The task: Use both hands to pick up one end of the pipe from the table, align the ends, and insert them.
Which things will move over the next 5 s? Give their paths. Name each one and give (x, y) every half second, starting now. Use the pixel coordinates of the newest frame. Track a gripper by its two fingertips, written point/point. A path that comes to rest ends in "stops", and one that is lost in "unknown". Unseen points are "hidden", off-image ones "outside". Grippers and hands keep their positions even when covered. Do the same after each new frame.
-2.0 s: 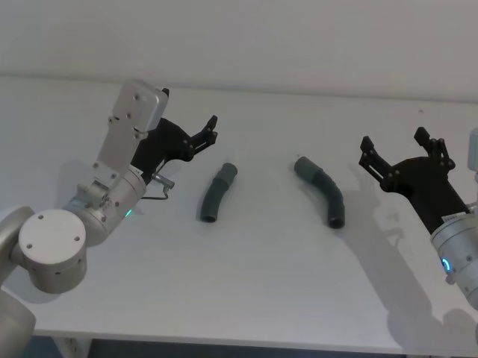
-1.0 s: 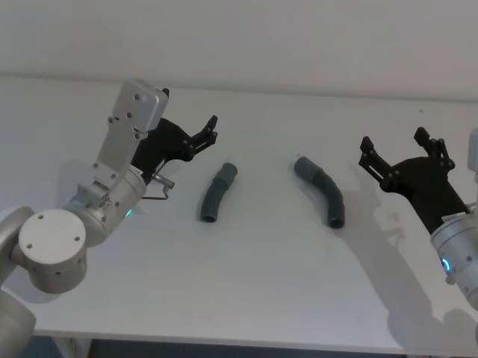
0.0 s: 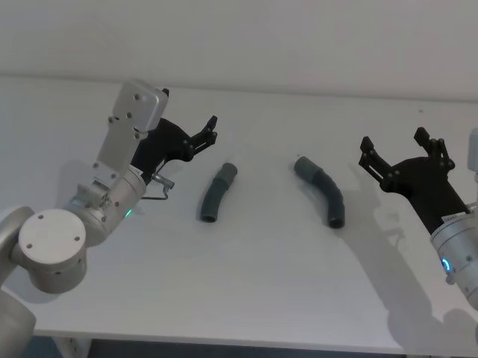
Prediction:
left gripper: (166, 90)/(215, 117) (167, 90)/(215, 117) (171, 99)/(218, 128) (179, 113)/(223, 142) (184, 121)/(226, 150) (187, 129)/(229, 157) (191, 138)/(232, 165) (194, 147)/(235, 174) (196, 152)/(236, 177) (201, 157)/(238, 180) (208, 162)/(233, 178)

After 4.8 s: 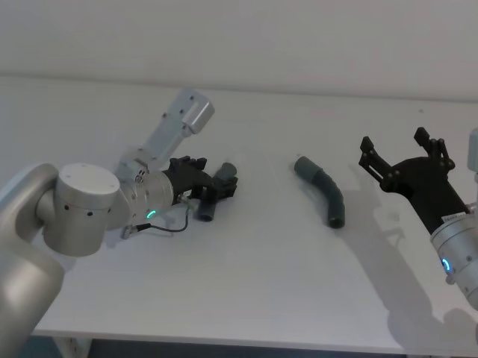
gray hose with white connector: (217, 189) (211, 183) (211, 183) (211, 183) (211, 183) (211, 183) (211, 183) (211, 183) (211, 183) (211, 183) (215, 166)
gray hose with wide cuff: (325, 188) (325, 188) (325, 188) (325, 188) (325, 188) (325, 188) (325, 188) (324, 188) (324, 188) (323, 188) (324, 172)
left gripper: (205, 160)/(237, 180) (213, 165)/(228, 176) (213, 165)/(228, 176) (214, 165)/(229, 176) (214, 165)/(229, 176) (214, 165)/(229, 176) (214, 165)/(229, 176) (214, 165)/(229, 176) (214, 165)/(229, 176) (214, 165)/(229, 176) (219, 148)/(234, 161)
right gripper: (366, 138)/(420, 129) (366, 138)/(420, 129) (352, 150)/(404, 137) (337, 165)/(386, 148) (321, 188)/(364, 166) (313, 187)/(354, 169) (307, 191)/(348, 175) (309, 191)/(343, 178) (314, 190)/(338, 181) (319, 189)/(333, 183) (319, 173)/(333, 167)

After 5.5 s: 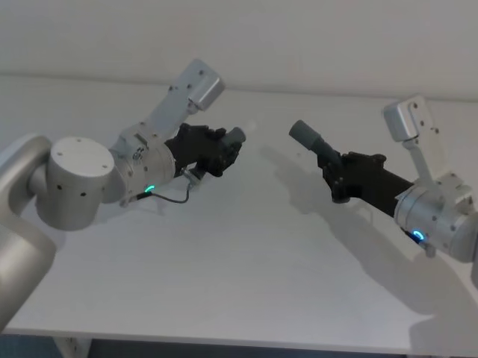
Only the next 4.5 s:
gray hose with white connector: (218, 150) (224, 145) (216, 150) (212, 153) (218, 157) (222, 160) (225, 163) (228, 164) (227, 166) (226, 169)
gray hose with wide cuff: (325, 157) (323, 158) (323, 168) (325, 172) (325, 174) (324, 174) (322, 171) (321, 169) (319, 172) (317, 174)
left gripper: (225, 131)/(240, 145) (237, 128)/(249, 145) (230, 132)/(240, 151) (229, 136)/(238, 156) (235, 139)/(243, 161) (240, 143)/(247, 165) (243, 146)/(250, 168) (248, 147)/(254, 168) (248, 149)/(254, 171) (249, 151)/(254, 173)
right gripper: (319, 156)/(333, 151) (315, 163)/(329, 153) (317, 175)/(329, 160) (319, 179)/(331, 163) (319, 181)/(331, 166) (318, 181)/(330, 166) (316, 179)/(329, 163) (313, 177)/(326, 161) (310, 181)/(322, 165) (309, 183)/(321, 168)

